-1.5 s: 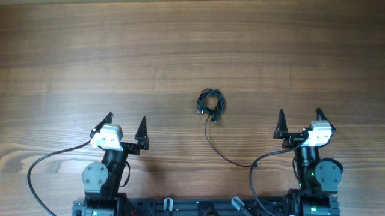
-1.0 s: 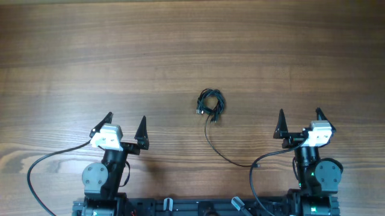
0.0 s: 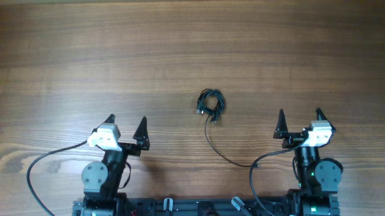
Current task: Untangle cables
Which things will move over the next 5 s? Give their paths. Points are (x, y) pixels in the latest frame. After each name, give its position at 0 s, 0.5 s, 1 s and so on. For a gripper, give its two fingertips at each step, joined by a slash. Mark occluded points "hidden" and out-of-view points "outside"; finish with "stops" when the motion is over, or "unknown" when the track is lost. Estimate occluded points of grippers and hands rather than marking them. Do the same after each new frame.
black cable bundle: (212, 108) (212, 108) (212, 108) (212, 108) (212, 108) (212, 108) (212, 108) (212, 108) (210, 111) (191, 122) (190, 123)
robot's left gripper: (114, 115)/(144, 118) (121, 116)/(149, 120) (120, 116)/(149, 120) (116, 112)/(146, 117) (118, 110)/(147, 113) (118, 110)/(147, 113) (116, 95)/(143, 88) (188, 92)/(207, 90) (200, 98)/(200, 98) (166, 118)/(185, 109) (191, 126)/(193, 114)

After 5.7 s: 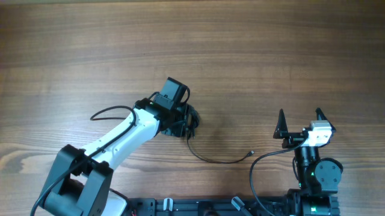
black cable bundle: (189, 124) (190, 126) (174, 103) (176, 106) (176, 106) (177, 100) (174, 110) (174, 107) (182, 96) (188, 90) (198, 93)
robot's left gripper: (186, 128)/(189, 114) (188, 136)/(190, 128) (166, 103)/(167, 103) (155, 106)/(171, 98) (163, 100)/(173, 96) (170, 96)/(170, 96) (156, 109)/(174, 95) (164, 104)/(165, 103) (166, 91)/(167, 91) (181, 95)/(181, 94) (186, 91)/(187, 91)
robot's right gripper: (282, 110)/(316, 109) (282, 110)/(316, 109) (281, 110)/(315, 109) (268, 111)/(275, 125) (251, 100)/(265, 113) (234, 101)/(246, 113) (219, 109)/(233, 124) (219, 110)/(232, 125) (194, 104)/(203, 110) (191, 107)/(191, 107) (195, 98)/(195, 99)

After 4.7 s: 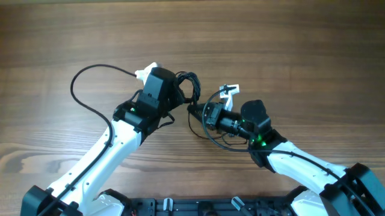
black cable bundle: (189, 90) (204, 95) (201, 91) (193, 85) (191, 85) (193, 91) (196, 96) (194, 96) (189, 94) (184, 92) (176, 86)
robot's left gripper: (176, 92)/(176, 91) (194, 96)/(194, 96) (207, 108)/(207, 108) (175, 83)/(175, 83) (182, 86)/(182, 86) (189, 94)/(190, 94) (205, 110)/(205, 110) (171, 90)/(171, 90) (179, 96)/(179, 96) (180, 94)/(180, 94) (155, 82)/(155, 82)
robot's right gripper: (189, 108)/(189, 109) (202, 95)/(202, 96) (207, 96)/(209, 100) (206, 110)/(219, 111) (199, 115)/(199, 115) (204, 108)/(204, 108) (207, 102)/(210, 103) (212, 94)/(230, 91) (206, 94)/(224, 88) (200, 93)/(211, 95) (221, 85)/(231, 89)

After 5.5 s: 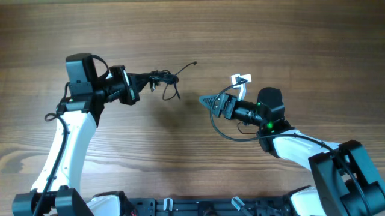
black cable bundle: (167, 79) (180, 87) (190, 93) (175, 83) (190, 89) (208, 93) (208, 88) (202, 91) (189, 87) (211, 107) (210, 96)
robot's left gripper: (153, 76)/(153, 76) (165, 84)/(165, 84) (186, 93)/(186, 93) (160, 70)/(160, 70) (161, 70)/(161, 70) (199, 100)/(200, 100) (187, 93)/(199, 86) (191, 88)/(194, 86) (179, 79)/(180, 79) (200, 101)/(210, 105) (205, 97)/(206, 97)
robot's right gripper: (200, 99)/(208, 100) (182, 103)/(196, 95) (194, 96)/(194, 95) (188, 120)/(188, 120) (208, 91)/(219, 97) (207, 103)/(207, 103) (203, 94)/(203, 95) (202, 94)/(202, 95) (218, 83)/(226, 88) (210, 101)/(210, 101) (212, 93)/(212, 94)

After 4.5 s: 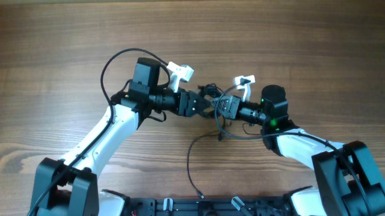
black cable bundle: (211, 107) (210, 96) (198, 78) (203, 72) (210, 76) (218, 83) (218, 84) (223, 92) (221, 96) (222, 101) (224, 104)
robot's left gripper: (200, 101)/(210, 105) (205, 97)/(206, 97) (191, 75)/(192, 75) (198, 74)/(198, 74) (205, 79)/(205, 80) (213, 84)/(213, 85) (214, 93)/(215, 93) (222, 102)/(222, 102) (211, 99)/(211, 99) (218, 108)/(218, 108) (216, 97)/(224, 111)
robot's right gripper: (210, 101)/(210, 101) (212, 93)/(212, 94) (236, 84)/(244, 81) (215, 90)/(218, 89) (217, 101)/(217, 101) (219, 99)/(219, 99) (223, 85)/(223, 85) (213, 86)/(217, 85) (238, 93)/(243, 84) (233, 88)/(232, 91) (231, 97)/(231, 97)

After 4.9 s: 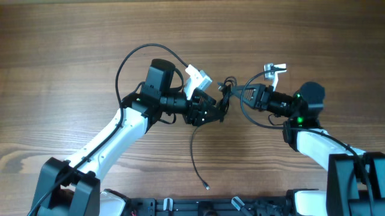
black cable bundle: (224, 103) (225, 108) (226, 110) (226, 108) (226, 107) (226, 106) (227, 103) (224, 100) (221, 86) (225, 93) (228, 101)
robot's left gripper: (216, 102)/(223, 114) (219, 102)/(230, 108) (217, 98)/(227, 102) (223, 107)/(224, 107) (207, 92)/(207, 92) (223, 104)/(223, 104) (230, 108)/(230, 108) (209, 95)/(209, 95) (216, 84)/(216, 84) (216, 93)/(216, 93) (221, 103)/(221, 103)
robot's right gripper: (232, 90)/(232, 90) (231, 98)/(231, 98) (230, 99)/(230, 99) (230, 100)/(230, 100) (234, 99)/(235, 98) (227, 91)/(231, 94) (229, 92)/(229, 92) (244, 91)/(244, 91) (262, 84)/(263, 86) (241, 84)/(247, 77) (243, 80)/(249, 77)

